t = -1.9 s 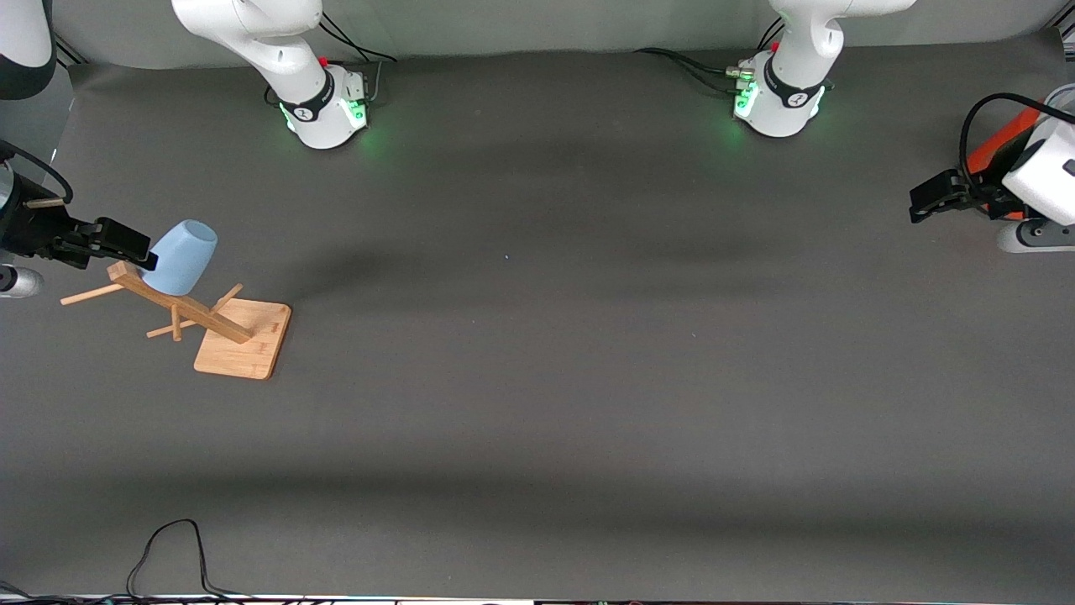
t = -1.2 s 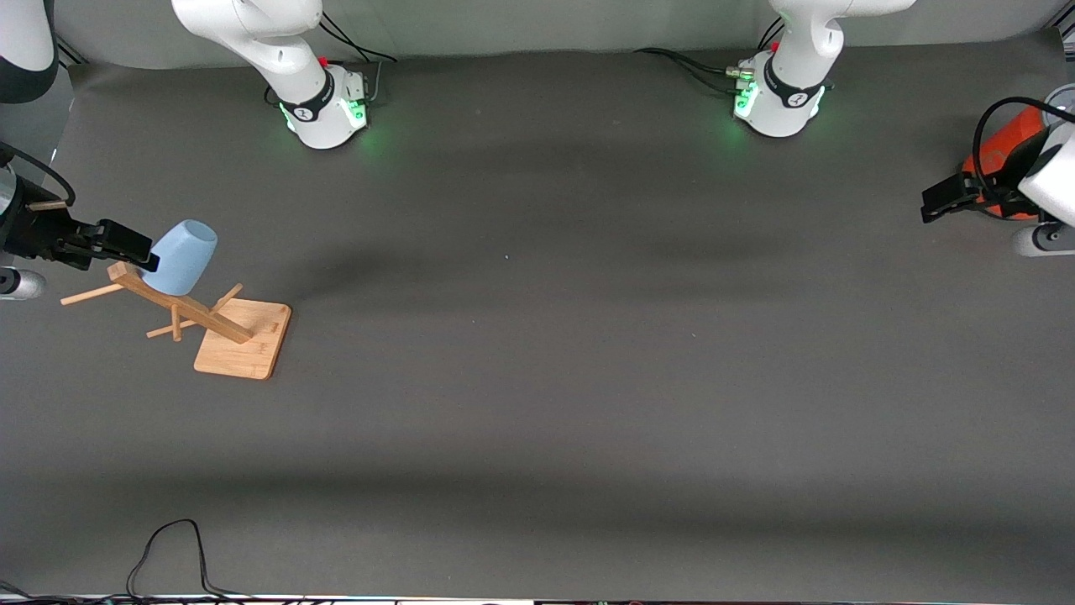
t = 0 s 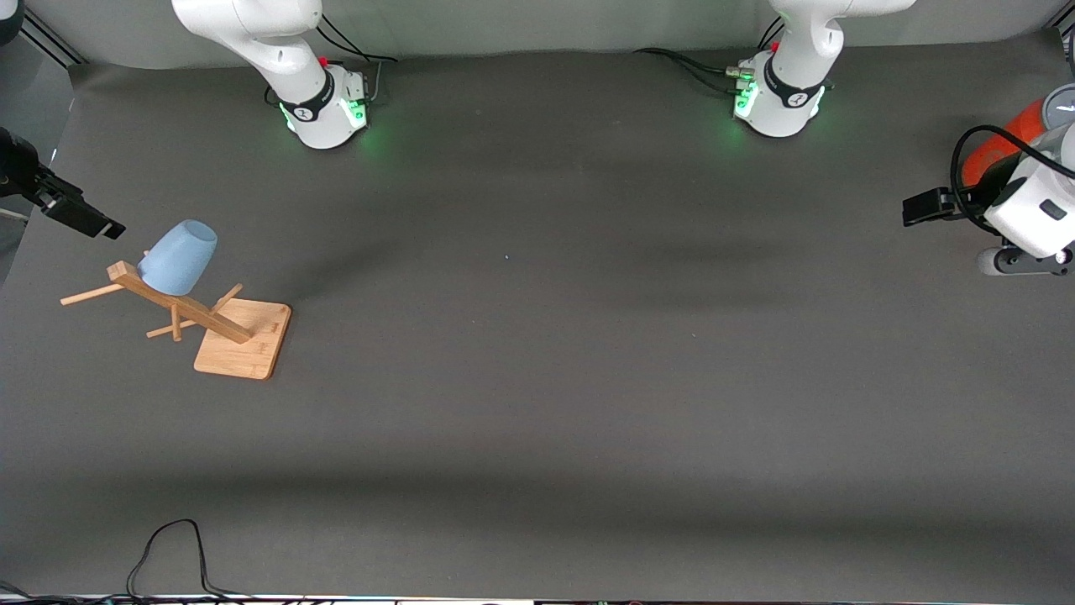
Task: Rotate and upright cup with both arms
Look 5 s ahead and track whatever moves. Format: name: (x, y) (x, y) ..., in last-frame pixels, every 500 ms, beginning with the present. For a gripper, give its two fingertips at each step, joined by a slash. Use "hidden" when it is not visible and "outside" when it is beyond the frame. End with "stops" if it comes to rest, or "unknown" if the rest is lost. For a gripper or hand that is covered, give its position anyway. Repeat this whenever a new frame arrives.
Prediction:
light blue cup: (180, 257) (180, 257) (180, 257) (179, 257) (211, 243) (286, 213) (360, 182) (463, 191) (588, 232) (594, 252) (598, 269)
robot's left gripper: (908, 219)/(978, 215) (904, 224)/(973, 220) (899, 230)/(967, 226) (901, 234)/(969, 230) (897, 239)/(963, 236) (899, 250)/(964, 247) (892, 252)/(956, 250) (884, 252)/(948, 251) (859, 258)/(923, 261) stops
robot's right gripper: (79, 199)/(119, 232) (128, 223)/(160, 257) (163, 245)/(192, 277) (172, 252)/(197, 279) (171, 249)/(196, 276) (175, 203)/(199, 236) (314, 153)/(336, 191) (480, 179)/(492, 221) (576, 216)/(579, 255) (592, 241)/(590, 276) (591, 254)/(590, 287)

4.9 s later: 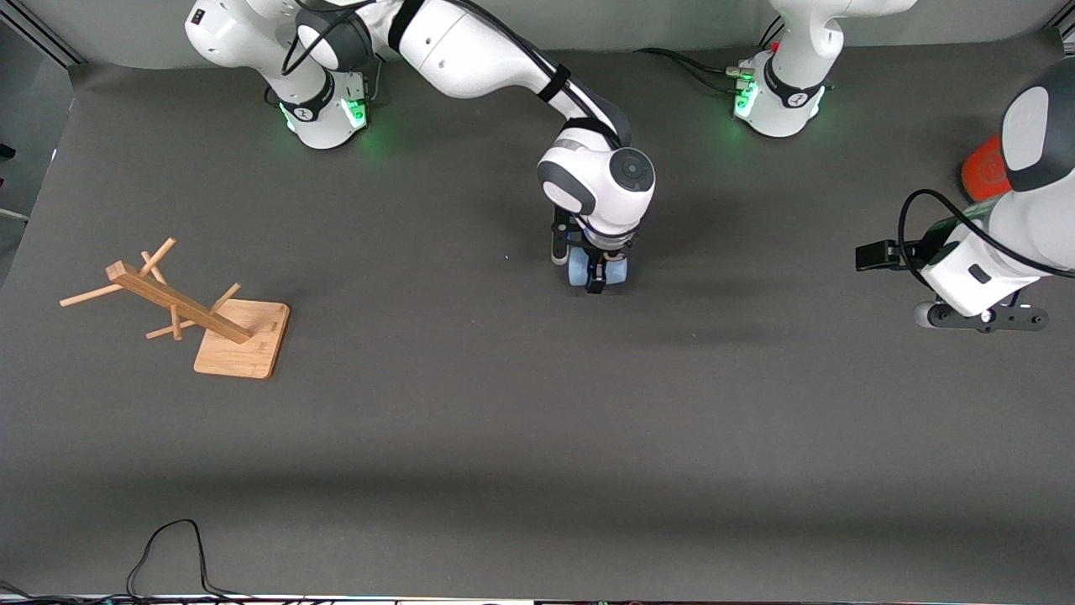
light blue cup: (598, 267) (600, 274) (602, 281) (603, 288) (604, 295) (605, 302) stops
robot's left gripper: (861, 264)/(924, 266) (860, 264)/(923, 266) (841, 261)/(905, 263) (782, 252)/(845, 253) (675, 248)/(734, 248) (595, 268)/(645, 267) (562, 300)/(602, 301) (571, 308)/(602, 315) (591, 315)/(614, 322) (608, 317)/(611, 319) (610, 314)/(614, 315)
robot's right gripper: (589, 253)/(588, 286) (594, 251)/(593, 288) (600, 244)/(598, 284) (531, 211)/(537, 261) (350, 202)/(377, 254) (180, 221)/(224, 257) (103, 249)/(157, 266) (81, 259)/(141, 265) stops

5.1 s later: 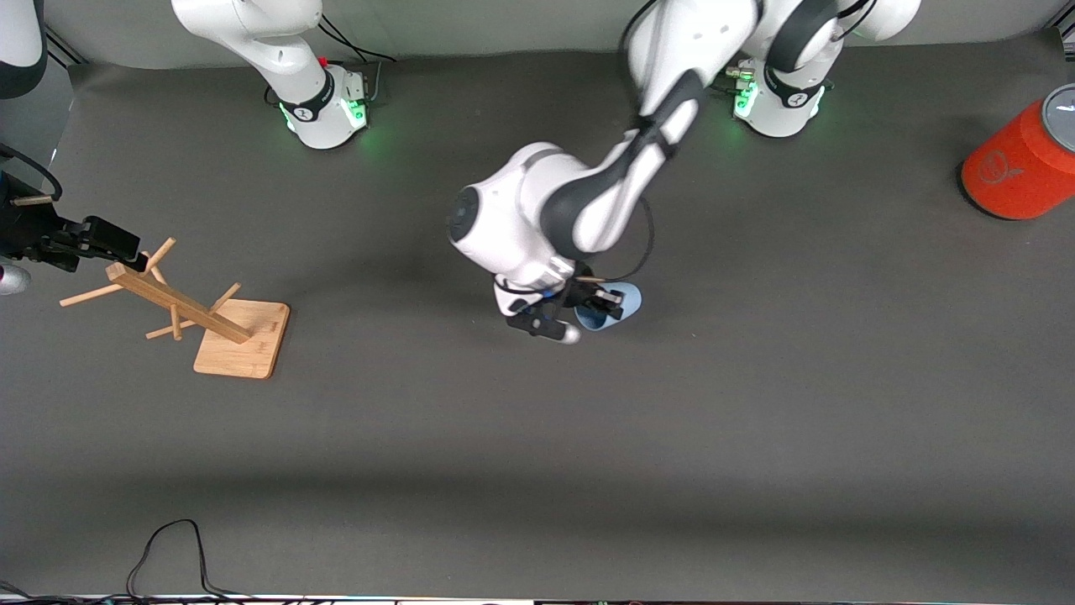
light blue cup: (608, 304) (619, 276) (620, 278) (614, 294) (609, 311) (610, 316) (615, 313) stops
robot's left gripper: (615, 314)/(619, 315) (636, 283)/(641, 284) (663, 272)/(669, 272) (649, 297)/(654, 298) (619, 321)/(623, 322) (621, 325)/(625, 325) (609, 323)/(643, 325) (611, 323)/(661, 323) (681, 327)/(738, 323) (774, 306)/(840, 296) (903, 258)/(977, 253)

